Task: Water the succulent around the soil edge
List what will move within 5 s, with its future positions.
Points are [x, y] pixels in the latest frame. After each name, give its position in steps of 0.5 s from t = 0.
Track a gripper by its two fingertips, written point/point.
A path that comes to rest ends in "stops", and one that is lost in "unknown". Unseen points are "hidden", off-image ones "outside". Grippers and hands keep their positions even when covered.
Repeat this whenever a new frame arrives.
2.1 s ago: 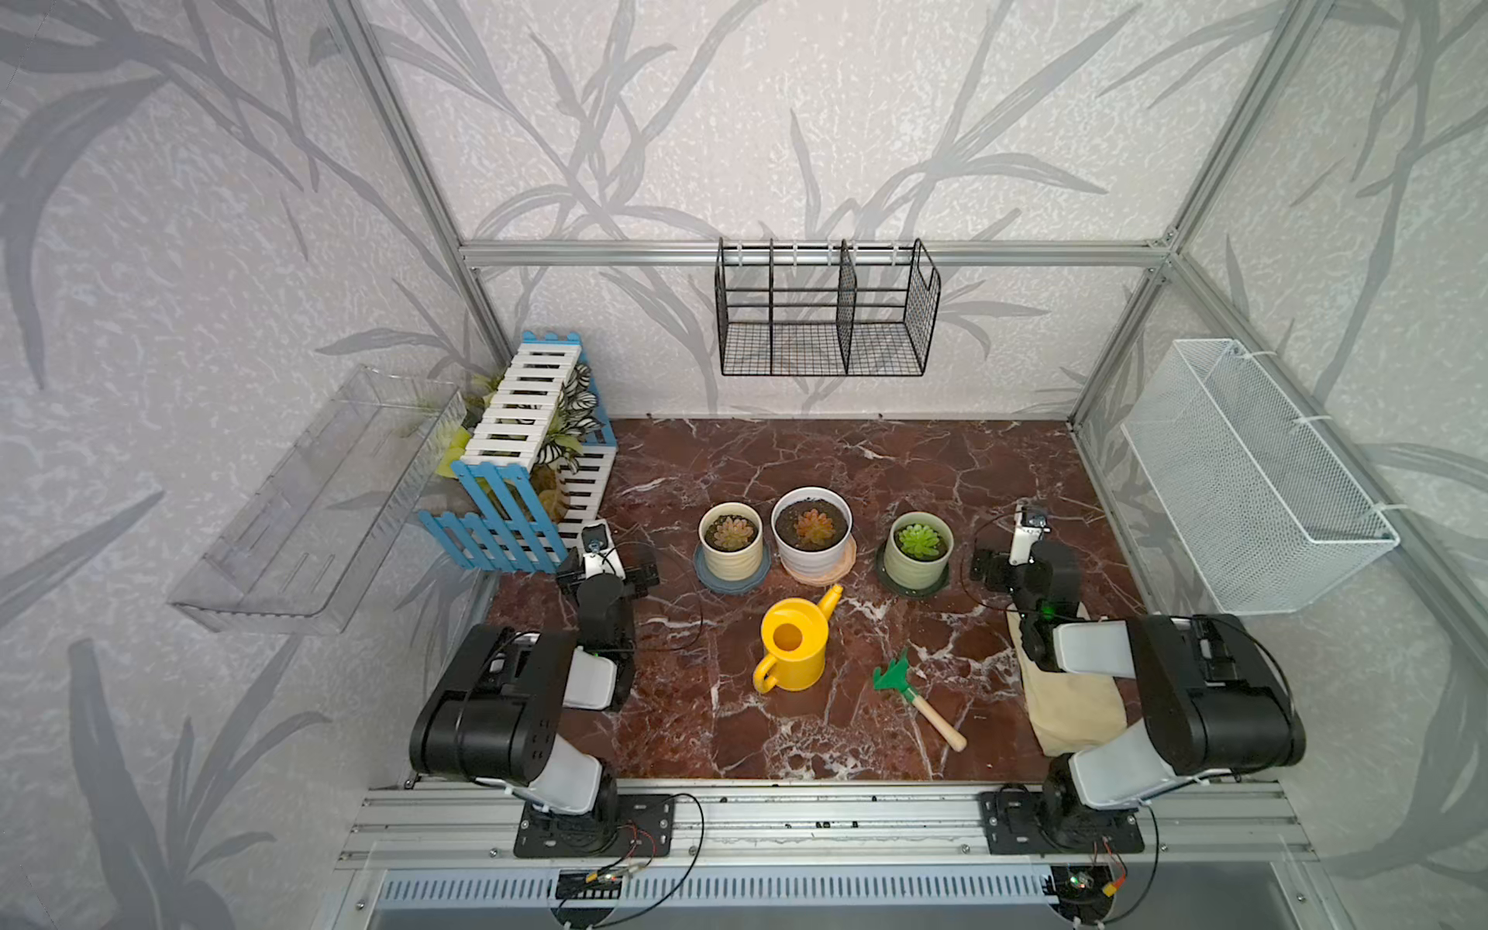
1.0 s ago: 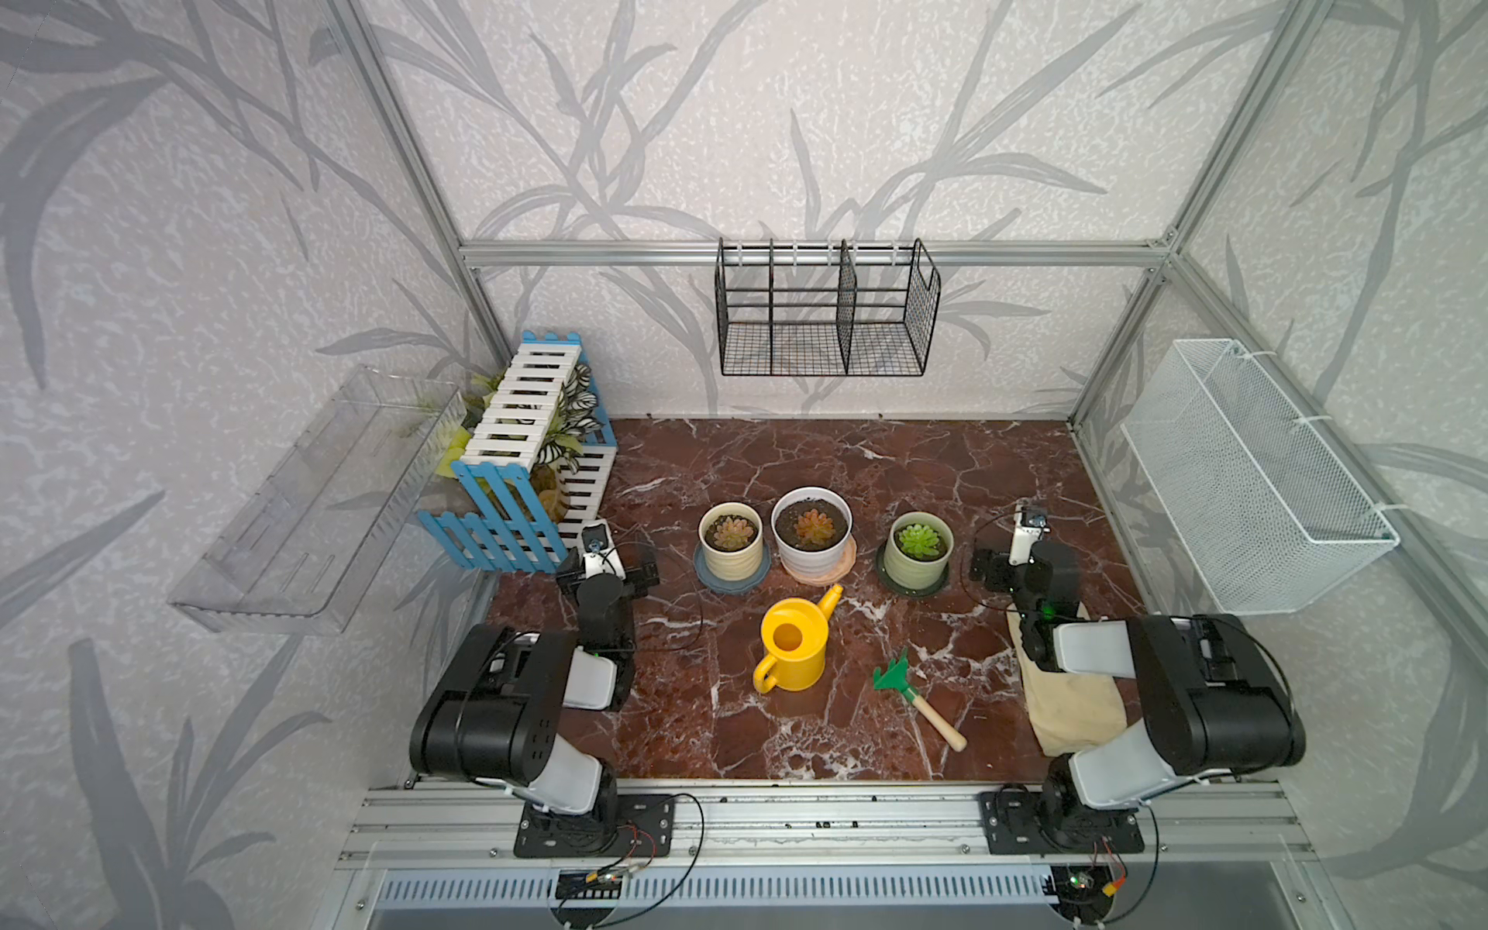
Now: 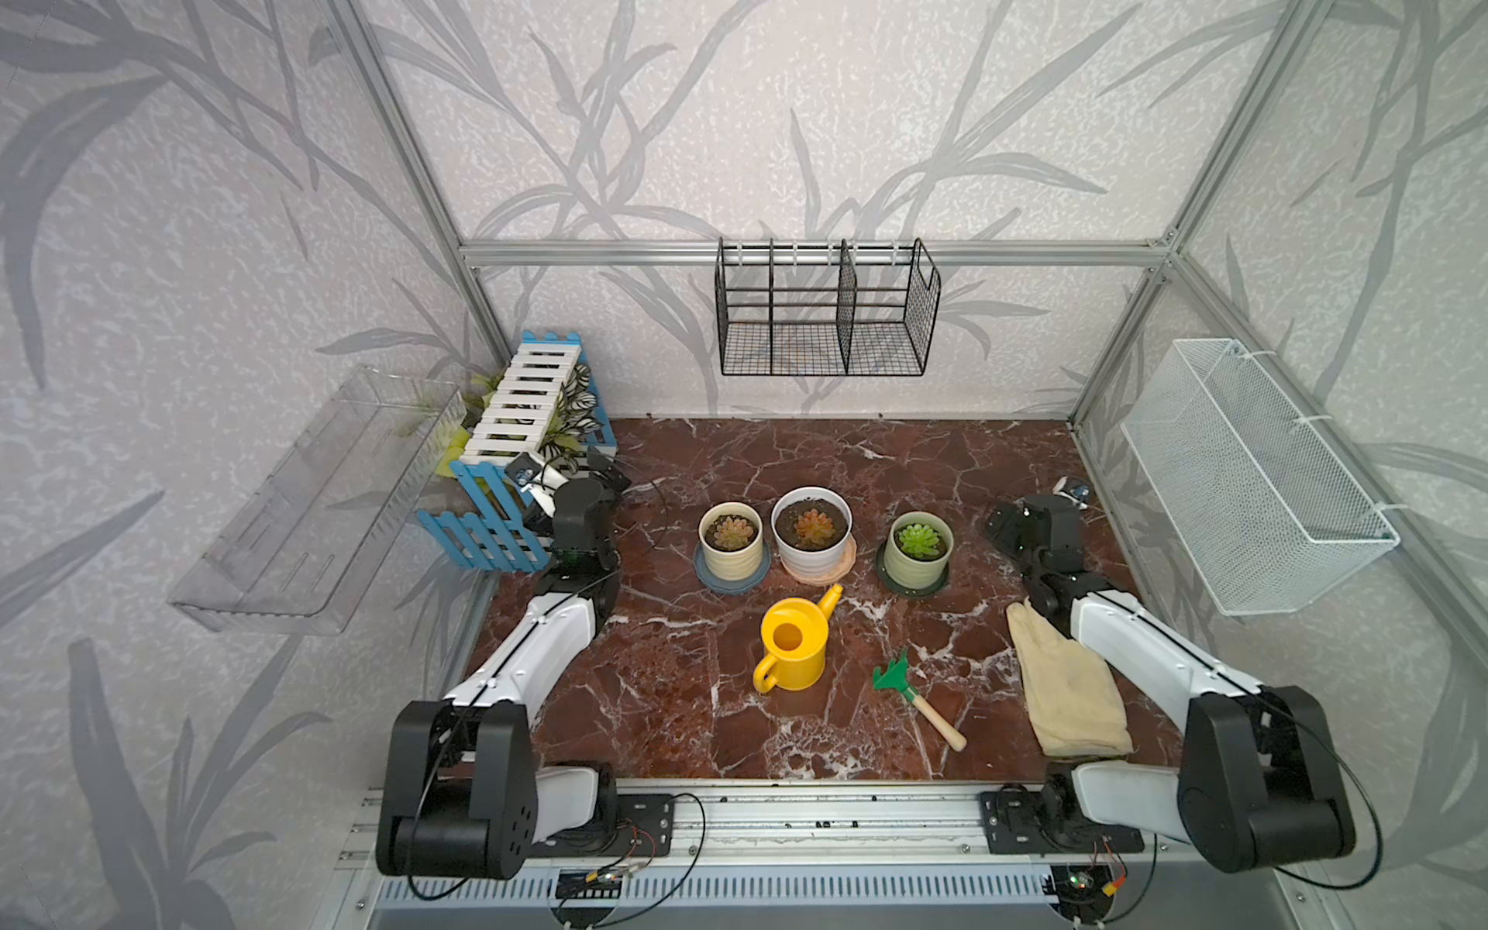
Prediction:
yellow watering can: [795, 642] [795, 642] [795, 642] [795, 642] [795, 642] [795, 642] [796, 638] [815, 630] [866, 623] [891, 604] [884, 594]
robot's left gripper: [541, 492]/[590, 451] [591, 483]/[635, 449] [701, 547]/[746, 534] [727, 634]/[769, 647] [744, 663]/[772, 677] [749, 665]/[778, 681] [755, 657]/[775, 668] [781, 660]/[791, 666] [835, 644]/[845, 651] [869, 608]/[880, 616] [850, 606]/[860, 613]
robot's right gripper: [1000, 505]/[1050, 535] [949, 525]/[996, 550] [879, 607]/[924, 604] [904, 572]/[950, 578] [930, 553]/[972, 568] [929, 553]/[971, 567] [928, 552]/[969, 566] [927, 555]/[969, 569] [944, 552]/[988, 571] [955, 557]/[1002, 579] [961, 555]/[1007, 579]

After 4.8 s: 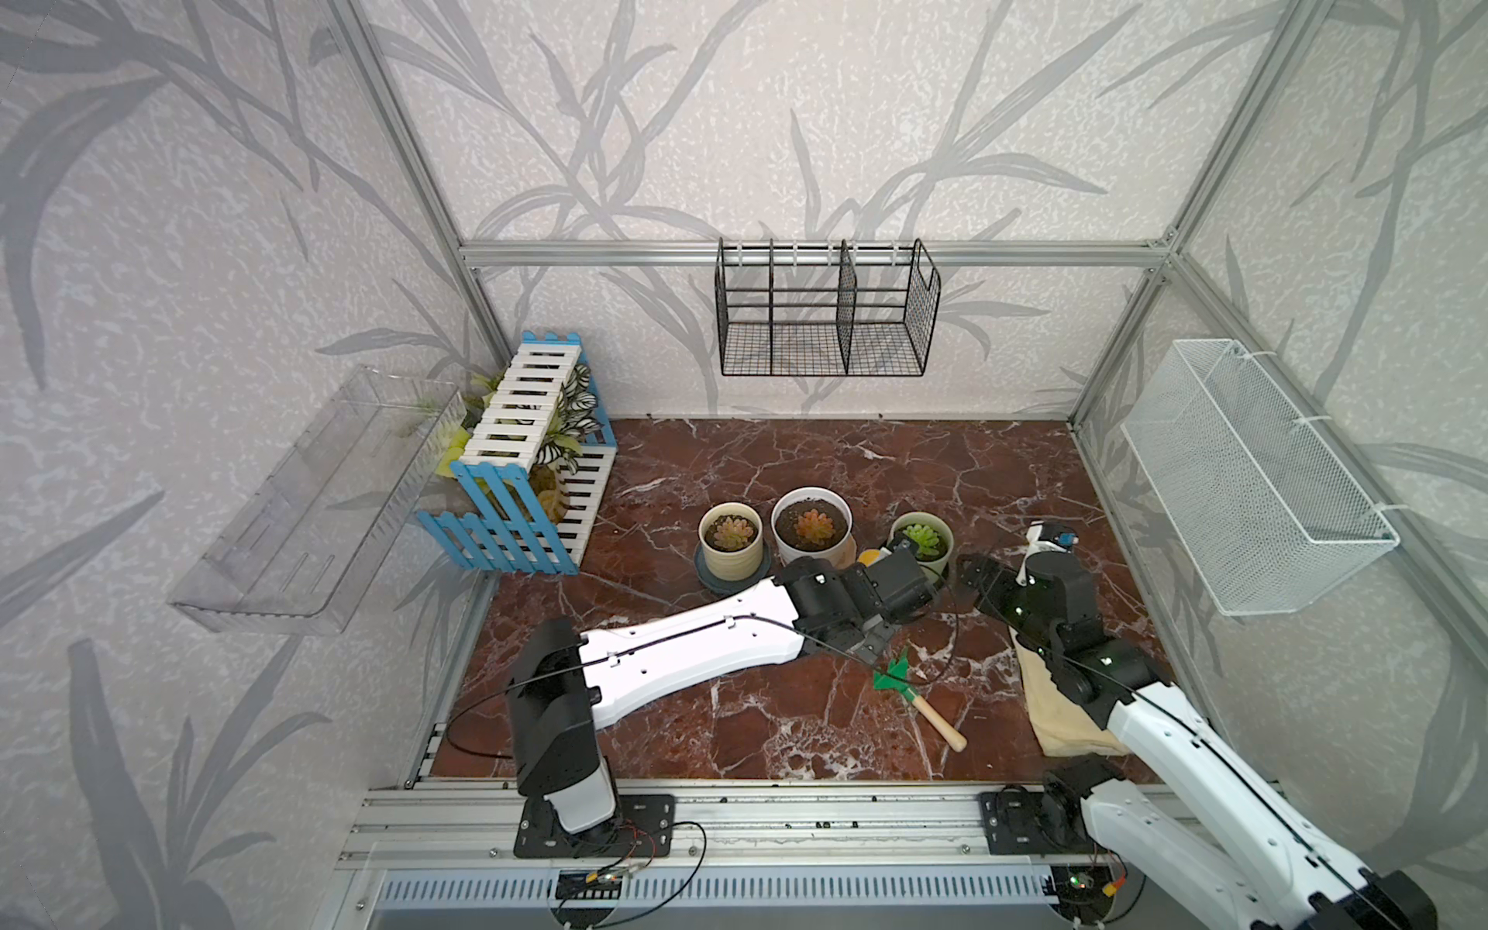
yellow watering can: [884, 595] [886, 591] [896, 603] [881, 594] [877, 589] [893, 598] [905, 600] [898, 601] [871, 593] [808, 581] [767, 587]
robot's left gripper: [855, 607]/[865, 614] [855, 603]/[866, 611] [880, 611]/[890, 619] [866, 602]/[876, 609] [854, 593]/[865, 600] [867, 600]/[878, 607] [886, 603]/[896, 610] [876, 606]/[886, 613] [853, 599]/[864, 606] [781, 597]/[793, 602] [739, 599]/[751, 603]

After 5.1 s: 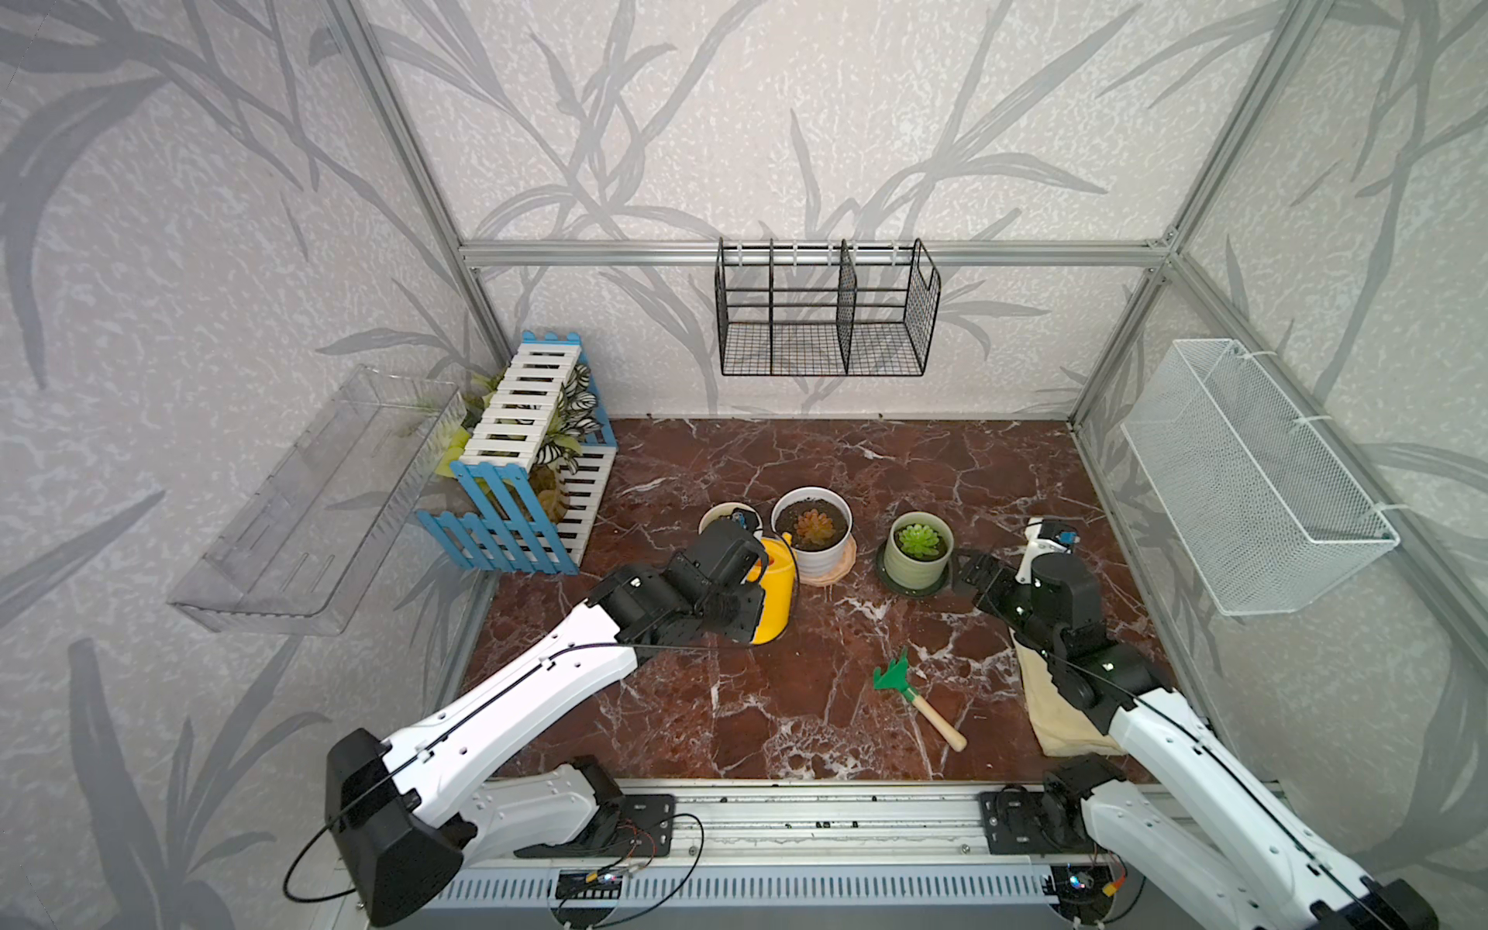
yellow watering can: [763, 588] [777, 588] [804, 595] [779, 581] [763, 586] [772, 591] [802, 598] [793, 588] [746, 588] [711, 598] [708, 603]
robot's left gripper: [739, 599]/[750, 603] [756, 597]/[767, 601] [781, 601]/[792, 606] [757, 591]/[768, 595] [738, 594]/[749, 598] [748, 601]/[759, 605] [777, 606]/[788, 611] [771, 598]/[782, 602] [727, 599]/[738, 603] [687, 613]/[699, 614] [685, 619]/[697, 621]

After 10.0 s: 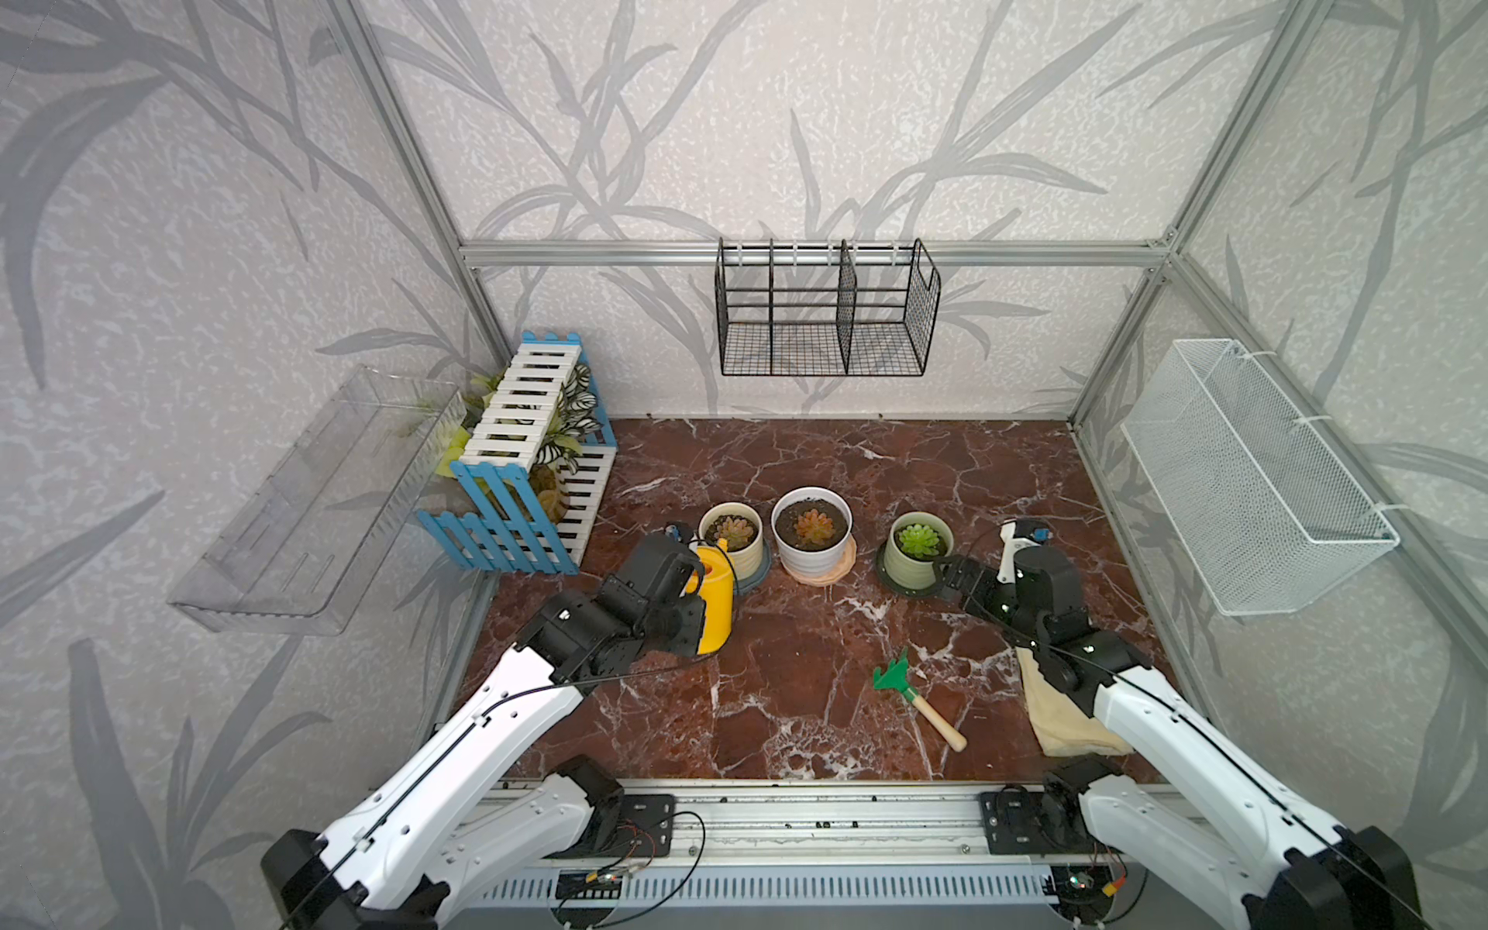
yellow watering can: [702, 600] [730, 598] [765, 637] [790, 635] [804, 630] [807, 635] [807, 632] [807, 630] [807, 628] [792, 619] [767, 608]
robot's left gripper: [681, 611]/[693, 614] [705, 613]/[717, 616] [741, 656]/[752, 659] [758, 660]/[790, 671] [807, 673]/[841, 691] [758, 622]/[798, 638] [721, 620]/[765, 632] [705, 617]/[753, 628] [674, 607]/[742, 616] [650, 600]/[720, 604] [649, 599]/[719, 604]
robot's right gripper: [935, 560]/[978, 579] [935, 560]/[978, 579] [917, 565]/[959, 572] [903, 590]/[948, 589] [877, 629]/[922, 615] [820, 704]/[856, 666] [812, 676]/[833, 659] [816, 678]/[823, 671] [825, 660]/[832, 653] [808, 637]/[815, 632] [781, 621]/[789, 616]

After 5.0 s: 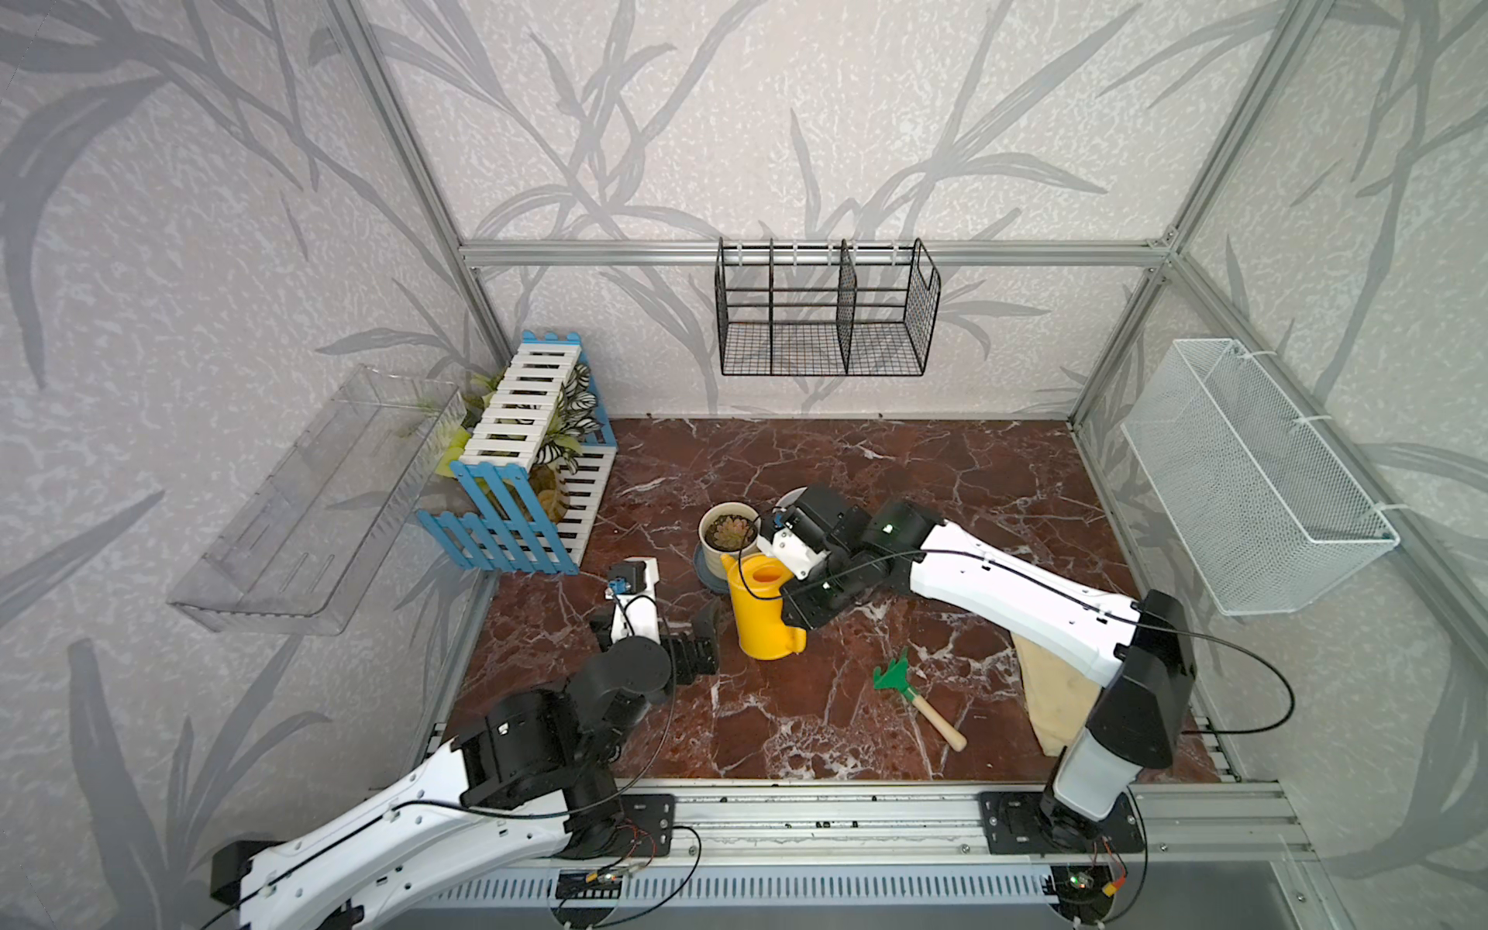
yellow watering can: [765, 607] [767, 598] [781, 585] [777, 589] [765, 595] [779, 581] [781, 586] [780, 589] [788, 579] [778, 591] [770, 600]
robot's left gripper: [650, 599]/[720, 604] [663, 583]/[729, 583] [676, 575]/[737, 573] [674, 573]/[732, 569] [667, 570]/[725, 565] [664, 572]/[722, 566] [655, 570]/[714, 563] stops
robot's right gripper: [780, 619]/[787, 614] [781, 608]/[788, 604] [799, 592]/[806, 589] [793, 599]/[801, 595] [779, 604]/[787, 600] [791, 593]/[799, 589] [794, 597]/[801, 593] [783, 604]/[791, 599] [804, 592]/[812, 588] [790, 606]/[798, 601] [810, 620]/[817, 614]

